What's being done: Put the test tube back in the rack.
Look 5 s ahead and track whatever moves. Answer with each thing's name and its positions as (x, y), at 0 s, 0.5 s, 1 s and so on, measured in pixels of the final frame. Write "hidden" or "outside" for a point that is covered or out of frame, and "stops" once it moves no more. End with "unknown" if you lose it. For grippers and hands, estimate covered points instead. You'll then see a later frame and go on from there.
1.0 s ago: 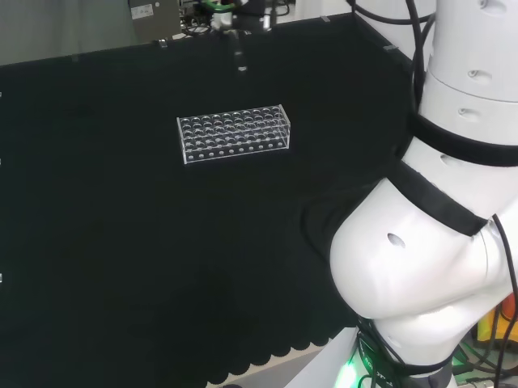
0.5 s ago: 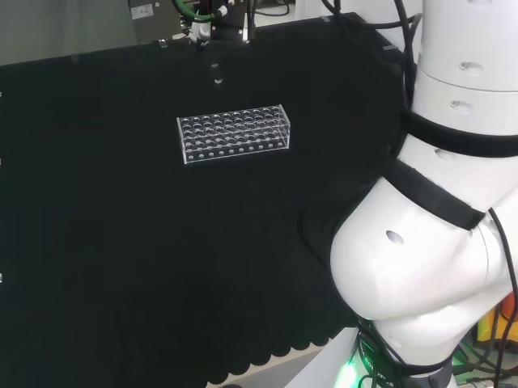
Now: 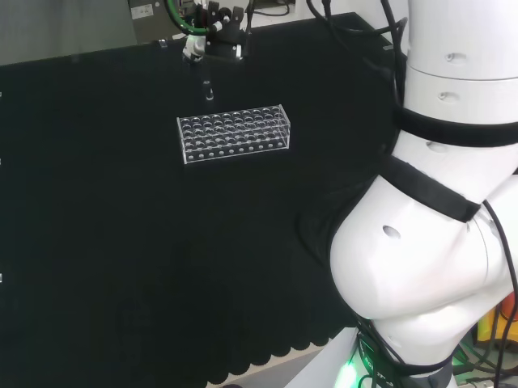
clear glass test tube: (205, 78) (200, 91) (200, 95) (194, 100) (194, 101) (195, 104) (195, 108) (195, 111) (195, 114) (195, 126) (194, 130)
robot's hand: (201, 57) (197, 71) (196, 76) (192, 81) (192, 82) (192, 86) (191, 92) (192, 94) (192, 97) (191, 108) (188, 113)

